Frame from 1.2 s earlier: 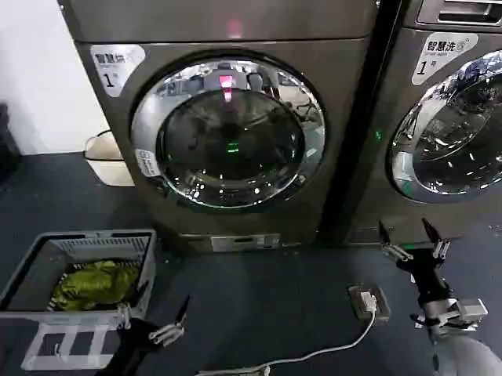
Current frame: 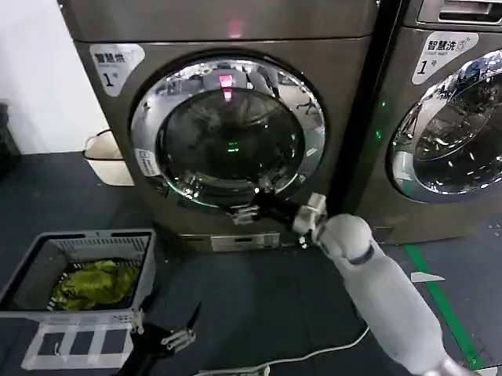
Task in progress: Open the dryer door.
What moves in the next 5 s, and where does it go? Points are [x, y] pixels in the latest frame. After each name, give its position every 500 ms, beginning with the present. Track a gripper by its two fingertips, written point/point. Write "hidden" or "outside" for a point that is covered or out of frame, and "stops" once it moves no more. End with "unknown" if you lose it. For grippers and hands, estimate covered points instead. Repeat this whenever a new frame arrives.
round glass dryer door: [228, 133] [228, 133] [228, 133] [228, 133] [227, 138] [227, 152] [230, 172] [238, 183] [244, 189] [267, 203] [334, 207]
left gripper: [158, 288]/[201, 302] [160, 290]/[201, 303] [162, 290]/[202, 304] [163, 289]/[203, 303] [155, 286]/[195, 300] [108, 270]/[149, 279] [51, 244]/[93, 247] [93, 209]/[130, 219] [156, 190]/[182, 211] [220, 202]/[239, 241] [291, 220]/[310, 262]
right gripper: [217, 208]/[246, 177] [186, 201]/[215, 167] [158, 195]/[186, 160] [143, 190]/[168, 157] [138, 203]/[161, 165] [151, 238]/[161, 190] [175, 281]/[169, 222] [227, 277]/[225, 222] [299, 251]/[297, 202] [430, 209]/[427, 178] outside

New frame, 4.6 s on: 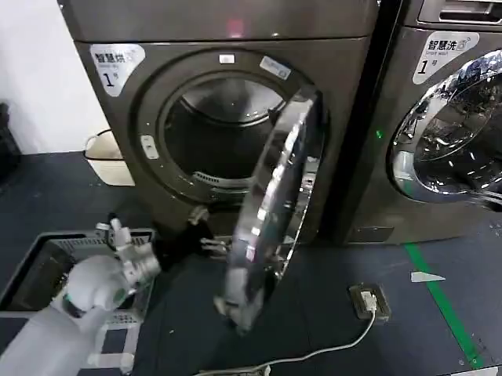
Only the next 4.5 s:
round glass dryer door: [272, 206] [349, 207] [417, 205] [421, 189] [424, 175] [421, 166] stops
left gripper: [233, 205]/[251, 248] [305, 223]/[325, 266] [376, 234]/[396, 277] [402, 214]/[427, 255] [420, 197]/[449, 235] [406, 191]/[434, 226] [402, 195]/[425, 238] [317, 227]/[318, 274] [179, 253]/[166, 300] [94, 257]/[79, 306]

